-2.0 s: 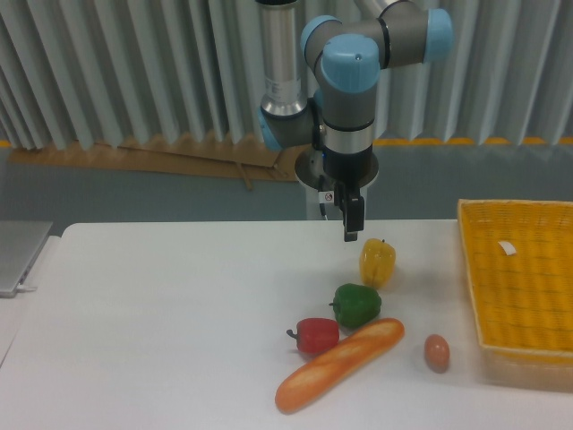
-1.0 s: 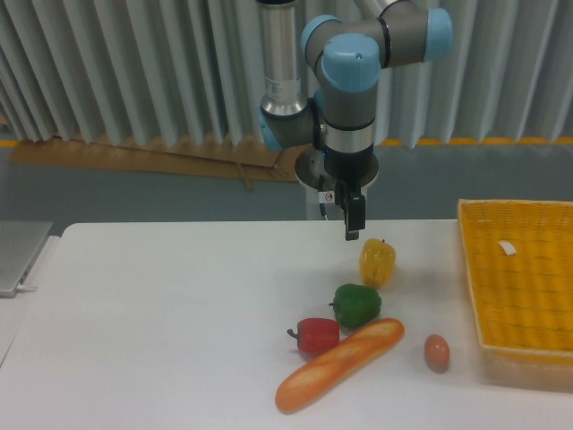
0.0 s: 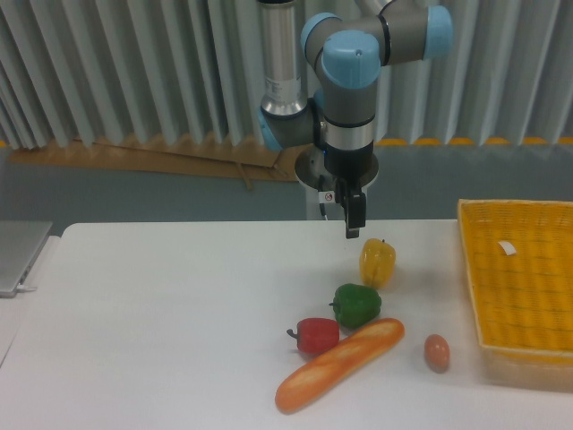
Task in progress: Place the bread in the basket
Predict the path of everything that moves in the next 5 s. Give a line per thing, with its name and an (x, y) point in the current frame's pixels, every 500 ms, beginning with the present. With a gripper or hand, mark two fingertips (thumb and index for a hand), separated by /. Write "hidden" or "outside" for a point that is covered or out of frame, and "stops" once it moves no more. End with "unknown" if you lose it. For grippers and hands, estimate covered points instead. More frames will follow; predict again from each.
baguette bread: (339, 364) (339, 364) (339, 364) (339, 364) (339, 364) (339, 364) (339, 364) (339, 364) (392, 364) (407, 364) (407, 364)
brown egg: (437, 352) (437, 352) (437, 352) (437, 352) (437, 352) (437, 352) (432, 349) (415, 338) (431, 309) hidden (363, 348)
human hand: outside outside outside outside outside outside (480, 221)/(488, 244) (371, 291)/(369, 316) (382, 304)/(384, 328) (389, 290)/(396, 308) (350, 288)/(353, 303)
gripper: (351, 236)/(341, 203) (349, 236)/(338, 203) (338, 232)/(326, 200) (329, 231)/(320, 199) (327, 236)/(323, 205) (333, 234)/(327, 204) (342, 232)/(336, 203) (333, 235)/(329, 204) (329, 231)/(326, 199) (318, 230)/(317, 197) (316, 229)/(315, 197)

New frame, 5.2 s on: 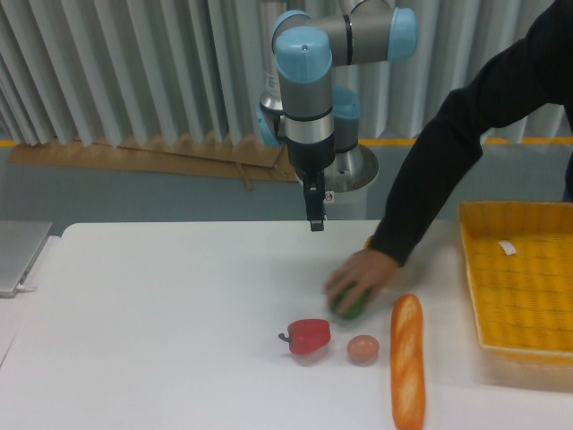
green bell pepper: (348, 298) (338, 300) (329, 301) stops
yellow bell pepper: (380, 260) (387, 272) (393, 282) stops
human hand: (328, 288)/(329, 304) (379, 241)/(369, 249) (419, 204)/(400, 206) outside outside outside outside outside outside outside outside

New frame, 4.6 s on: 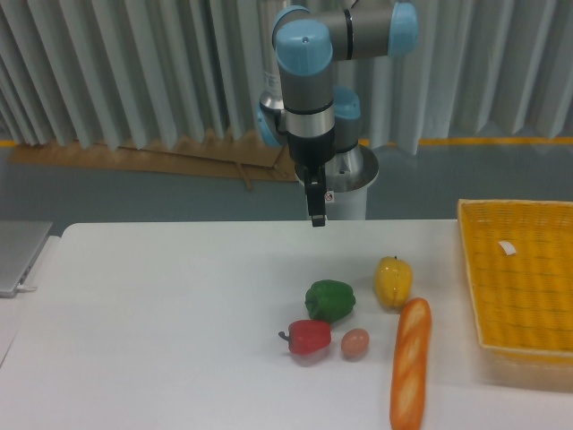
gripper: (318, 224)/(316, 193) (323, 225)/(321, 194) (327, 230)/(324, 199) (327, 231)/(324, 199) (338, 231)/(334, 201) (341, 233)/(336, 202) (343, 234)/(338, 203) (352, 238)/(338, 208) (369, 243)/(349, 215) (373, 250)/(352, 222) (382, 264)/(359, 236)

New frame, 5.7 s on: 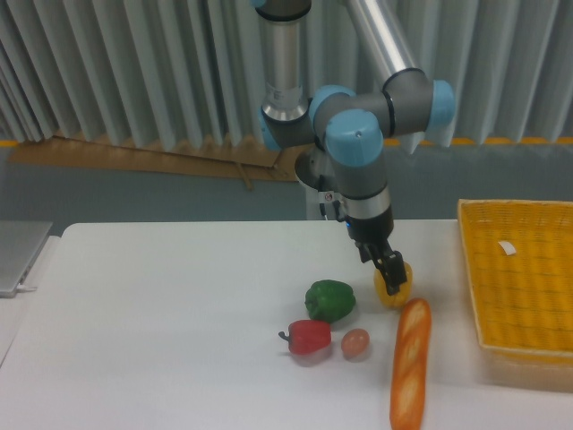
gripper: (391, 293)/(367, 262) (423, 317)/(393, 288) (427, 335)/(397, 303) (417, 338)/(389, 305) (425, 352)/(396, 319) (453, 354)/(415, 325) (446, 363)/(409, 334) (435, 370)/(399, 341) (438, 374)/(402, 344) (426, 365)/(413, 354) (427, 356)/(416, 347)

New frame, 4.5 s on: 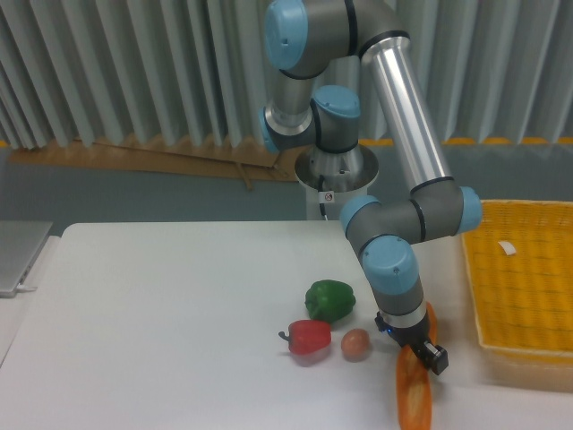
baguette bread: (416, 368) (415, 361) (414, 331) (420, 301) (433, 279) (463, 265) (494, 253) (518, 244) (543, 235) (541, 249) (537, 288)
gripper: (426, 365)/(413, 354) (427, 356)/(416, 347) (422, 333)/(410, 324) (429, 297)/(419, 287) (443, 275)/(437, 263) (474, 263)/(470, 251) (507, 250)/(504, 238) (538, 242)/(535, 231) (546, 246)/(545, 234) (545, 260)/(542, 230) (548, 268)/(542, 237)

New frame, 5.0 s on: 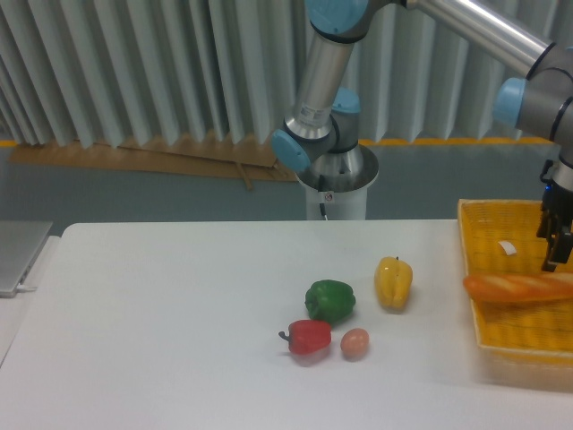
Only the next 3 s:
gripper: (548, 268)/(542, 237) (548, 269)/(541, 238) (543, 271)/(528, 241) (531, 266)/(515, 237) (484, 264)/(468, 232) (456, 265)/(436, 233) (424, 249)/(406, 215)

